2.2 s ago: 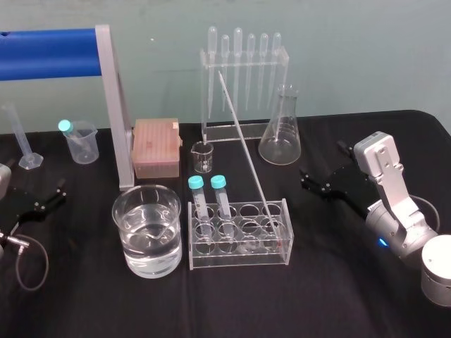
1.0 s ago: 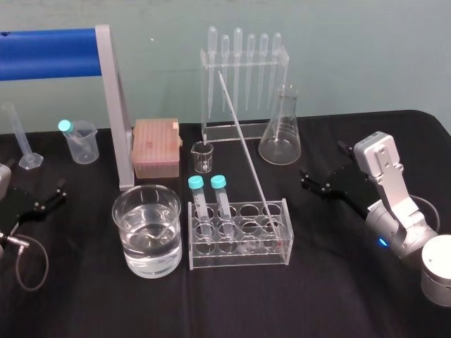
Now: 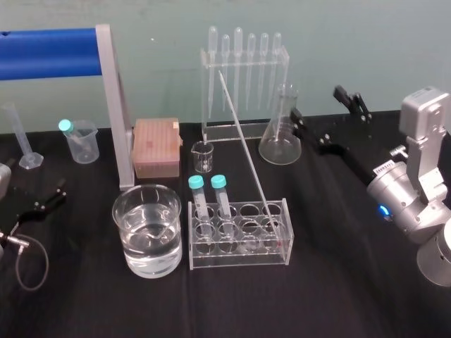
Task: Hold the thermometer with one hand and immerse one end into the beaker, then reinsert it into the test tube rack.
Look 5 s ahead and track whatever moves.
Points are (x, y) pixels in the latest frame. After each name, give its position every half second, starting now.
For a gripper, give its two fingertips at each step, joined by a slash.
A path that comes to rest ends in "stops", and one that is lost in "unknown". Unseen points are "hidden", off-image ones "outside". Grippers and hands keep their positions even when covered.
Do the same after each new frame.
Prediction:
glass thermometer: (250, 159) (250, 159) (250, 159) (250, 159) (250, 159) (250, 159) (250, 159) (250, 159) (251, 157) (253, 142) (253, 117)
robot's right gripper: (292, 107)/(333, 88) (252, 82)/(294, 62) (219, 94)/(259, 76) (212, 110)/(250, 93) (211, 120)/(248, 104) (210, 121)/(246, 105) (211, 120)/(244, 106) (220, 116)/(237, 109) (229, 115)/(232, 113) (232, 108)/(235, 107) (237, 65)/(240, 64)

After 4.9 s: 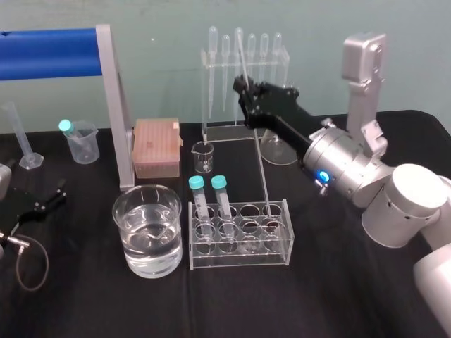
glass thermometer: (254, 127) (247, 75) (202, 52) (144, 73) (116, 99) (121, 118) (122, 130) (123, 142) (124, 147) stops
robot's right gripper: (236, 79)/(239, 78) (231, 18)/(234, 16) outside (113, 14)/(115, 11) (84, 48)/(87, 46) (94, 77)/(96, 75) (92, 98)/(94, 95) (94, 107)/(97, 104) (98, 110)/(100, 108) stops

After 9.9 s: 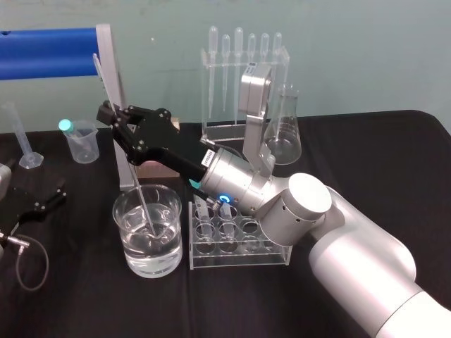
glass thermometer: (125, 147) (125, 147) (125, 147) (125, 147) (125, 147) (125, 147) (125, 147) (125, 125) (159, 58) (258, 44) (287, 87)
robot's right gripper: (99, 110)/(101, 107) (99, 110)/(101, 107) (99, 110)/(101, 107) (99, 110)/(101, 107) (99, 110)/(101, 107) (99, 110)/(101, 107) (99, 110)/(101, 107) (100, 83)/(102, 81) outside outside (280, 39)/(283, 37)

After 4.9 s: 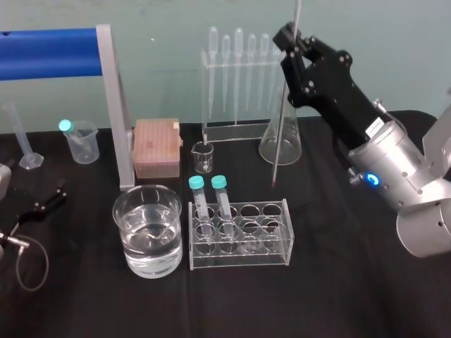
glass thermometer: (287, 82) (288, 104) (284, 111) (277, 123) (269, 138) (266, 149) (265, 152) (263, 153) (257, 156) (253, 158) (252, 158)
robot's right gripper: (279, 31)/(282, 29) (279, 59)/(282, 57) (272, 68)/(275, 66) (268, 76)/(271, 74) (256, 96)/(259, 95) (251, 109)/(254, 107) (251, 111)/(253, 110) (251, 111)/(254, 109) (243, 112)/(257, 103) (235, 117)/(264, 99) (235, 118)/(265, 98)

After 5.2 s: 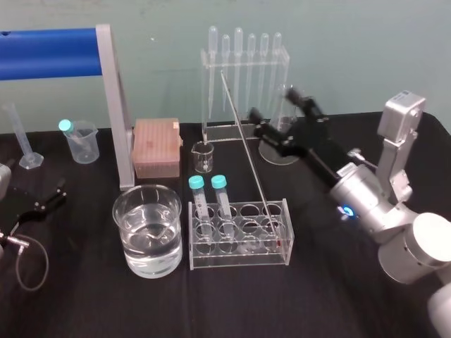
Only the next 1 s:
robot's right gripper: (252, 109)/(288, 92) (318, 127)/(362, 116) (326, 150)/(369, 142)

